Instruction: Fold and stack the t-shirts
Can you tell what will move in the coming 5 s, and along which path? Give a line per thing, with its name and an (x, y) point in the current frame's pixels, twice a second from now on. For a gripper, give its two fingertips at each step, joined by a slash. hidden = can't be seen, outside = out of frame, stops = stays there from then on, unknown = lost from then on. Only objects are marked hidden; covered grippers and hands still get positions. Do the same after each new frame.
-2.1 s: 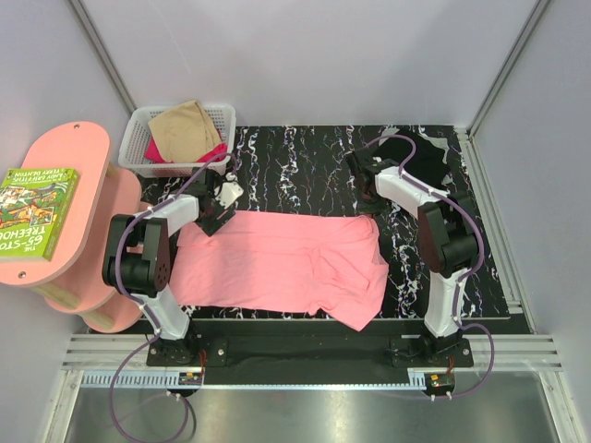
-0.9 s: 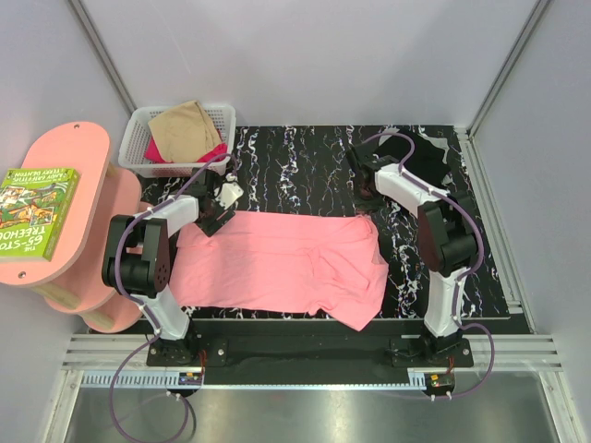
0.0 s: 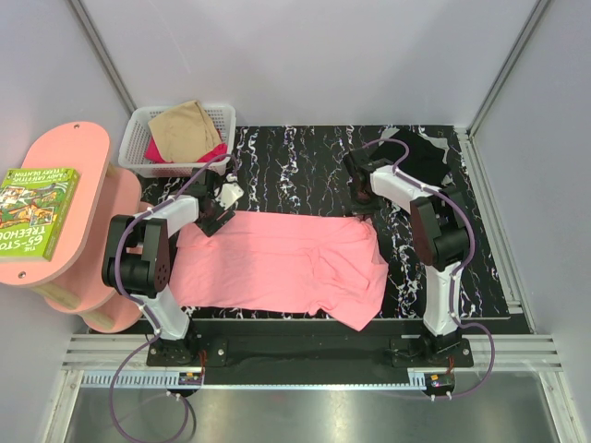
pink t-shirt: (284, 265) (286, 263) (283, 260) (282, 261) (283, 260) (294, 237) stops
robot's left gripper: (194, 214)/(209, 230) (194, 214)/(209, 230) (192, 209)/(207, 226) (197, 204)/(214, 224) (200, 223)/(215, 241) (214, 198)/(229, 215) (193, 190)/(211, 211) (186, 247)/(201, 269) (187, 250)/(202, 270) (189, 246)/(203, 266) (190, 247)/(202, 263)
robot's right gripper: (363, 219)/(363, 219) (387, 218)/(387, 218) (388, 182)/(400, 183) (344, 225)/(354, 227) (348, 238)/(358, 240) (362, 217)/(371, 220) (362, 199)/(377, 203) (366, 289)/(380, 293) (362, 284)/(375, 289) (361, 291)/(374, 297) (361, 290)/(361, 290)

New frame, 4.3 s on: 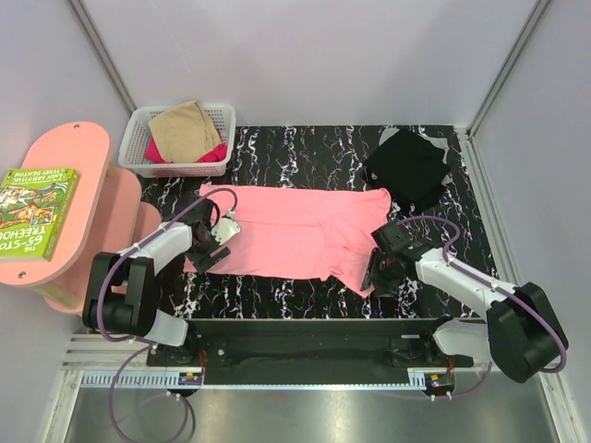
pink t-shirt: (295, 235) (294, 235) (294, 234) (295, 244) (295, 252) (288, 251) (286, 250) (286, 250) (286, 250) (286, 249) (291, 244)
robot's left gripper: (188, 248)/(202, 268) (189, 246)/(203, 266) (196, 255)/(197, 255) (191, 256)/(191, 256) (188, 258)/(189, 260) (196, 222)/(198, 225) (188, 271)/(194, 287) (191, 264)/(202, 284) (189, 273)/(199, 288) (194, 281)/(194, 281) (192, 273)/(192, 273)
robot's right gripper: (362, 288)/(374, 294) (358, 289)/(366, 292) (364, 293)/(364, 293) (372, 305)/(372, 305) (380, 295)/(380, 295) (376, 265)/(376, 265) (376, 271)/(376, 271) (376, 273)/(376, 273) (376, 273)/(376, 273) (375, 274)/(375, 274) (376, 279)/(376, 279)

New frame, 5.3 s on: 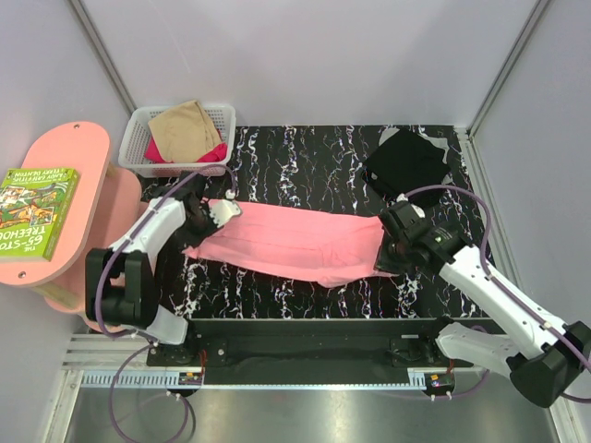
robot's left gripper: (198, 245)/(198, 245) (202, 222)/(202, 222) (193, 195)/(204, 210) (211, 200)/(220, 217) (215, 226)/(223, 240) (215, 226)/(223, 239) (214, 229)/(222, 241) (210, 229)/(218, 241) stops
robot's right gripper: (377, 267)/(377, 267) (387, 245)/(387, 245) (380, 237)/(380, 237) (379, 210)/(388, 212) (350, 242)/(357, 242) (328, 251)/(333, 250) (315, 251)/(319, 250) (314, 251)/(318, 250) (316, 249)/(319, 248) (322, 231)/(325, 231) (326, 211)/(331, 211)

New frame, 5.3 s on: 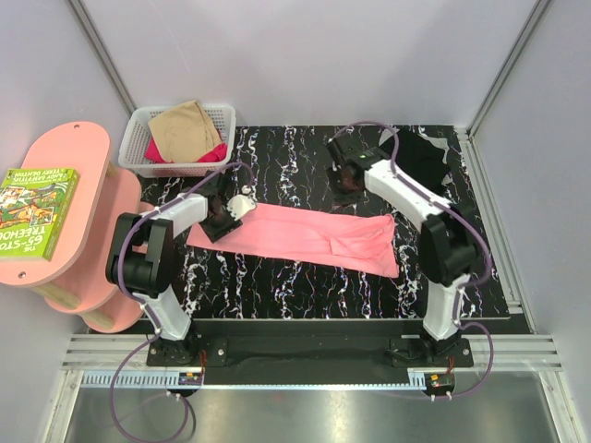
robot's left gripper: (209, 227)/(216, 239) (224, 228)/(231, 240) (224, 229)/(231, 241) (224, 229)/(231, 241) (223, 234)/(230, 246) (221, 233)/(228, 245) (221, 233)/(228, 245) (218, 232)/(225, 244) (203, 216)/(211, 227) (217, 218)/(224, 228) (208, 227)/(213, 239)
robot's right gripper: (336, 207)/(343, 206) (334, 240)/(345, 238) (330, 251)/(341, 248) (336, 253)/(337, 252) (336, 218)/(336, 218) (330, 234)/(349, 228) (337, 227)/(363, 224) (353, 239)/(377, 243) (358, 237)/(382, 243) (360, 241)/(384, 248) (350, 229)/(378, 235)

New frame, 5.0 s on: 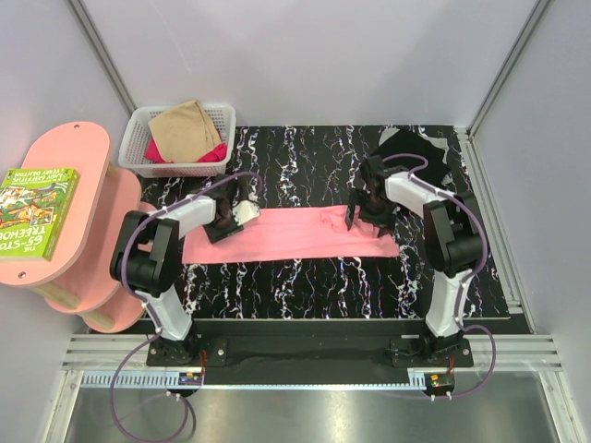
robot's left gripper: (208, 227)/(213, 239) (222, 251)/(225, 264) (237, 263)/(238, 277) (264, 268)/(266, 281) (235, 271)/(239, 285) (184, 183)/(204, 196) (177, 198)/(195, 202) (175, 192)/(191, 193) stops
robot's right gripper: (350, 229)/(378, 235) (332, 197)/(358, 202) (326, 175)/(349, 182) (330, 168)/(351, 178) (323, 165)/(348, 170) (282, 215)/(312, 199) (251, 283)/(274, 258) (239, 314)/(253, 287) (229, 308)/(245, 281) (226, 323)/(242, 294) (232, 330)/(246, 302)

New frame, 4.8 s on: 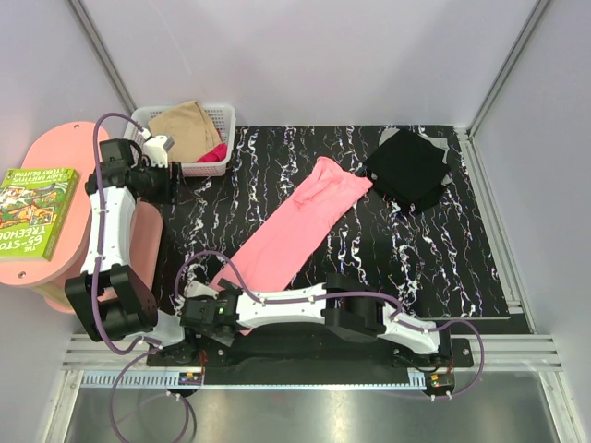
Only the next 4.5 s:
pink t-shirt: (288, 243) (286, 244) (286, 246) (290, 248) (293, 244) (296, 239) (301, 232) (306, 229) stops
robot's left gripper: (176, 194)/(191, 196) (177, 196)/(191, 199) (177, 198)/(191, 201) (177, 198)/(191, 201) (177, 198)/(192, 201) (178, 199)/(193, 202) (182, 201)/(196, 205) (231, 218)/(242, 229) (238, 232)/(247, 243) (239, 236)/(248, 247)
robot's right gripper: (231, 330)/(247, 301) (230, 329)/(241, 305) (236, 319)/(236, 319) (239, 313)/(239, 313) (238, 319)/(238, 319) (282, 255)/(282, 255) (293, 255)/(293, 255) (304, 244)/(304, 244) (303, 235)/(303, 235) (302, 236)/(328, 224)

